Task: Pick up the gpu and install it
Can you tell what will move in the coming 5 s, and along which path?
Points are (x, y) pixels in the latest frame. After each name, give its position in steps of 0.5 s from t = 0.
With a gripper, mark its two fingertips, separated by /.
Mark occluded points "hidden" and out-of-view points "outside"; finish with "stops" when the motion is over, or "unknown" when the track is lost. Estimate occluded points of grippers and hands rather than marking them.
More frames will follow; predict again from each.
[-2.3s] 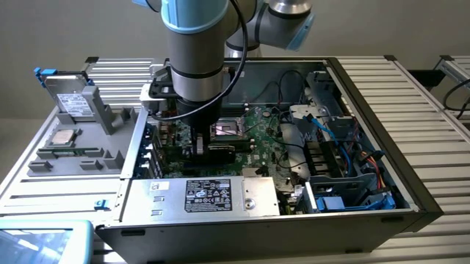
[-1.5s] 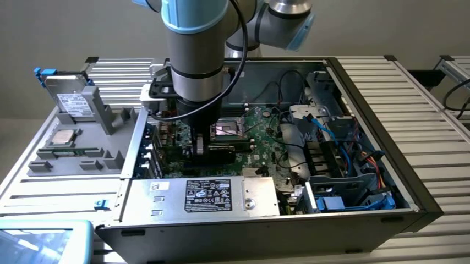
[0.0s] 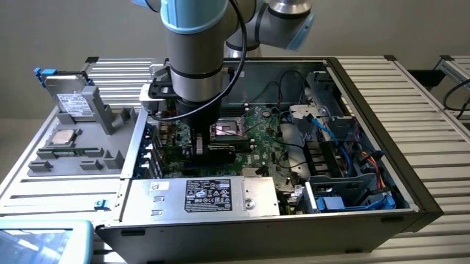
gripper: (202, 154)/(202, 161) (202, 152)/(202, 162) (202, 148)/(202, 158) (201, 140)/(201, 151) (201, 133)/(200, 143) (200, 132)/(200, 142) (200, 132)/(200, 142) (200, 132)/(200, 142) (200, 133)/(200, 142) (200, 137)/(200, 138) (200, 137)/(200, 138)

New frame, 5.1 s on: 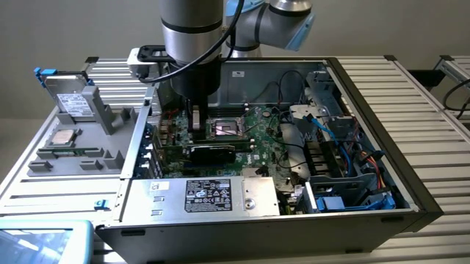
gripper: (200, 137)/(200, 138) (198, 137)/(198, 138) (198, 135)/(198, 136) (198, 135)/(198, 136) (197, 136)/(197, 136) (195, 137)/(195, 138) (196, 139)/(196, 140) (196, 142)/(196, 143) (197, 145)/(197, 145) (197, 147)/(197, 148) (196, 143)/(196, 144)

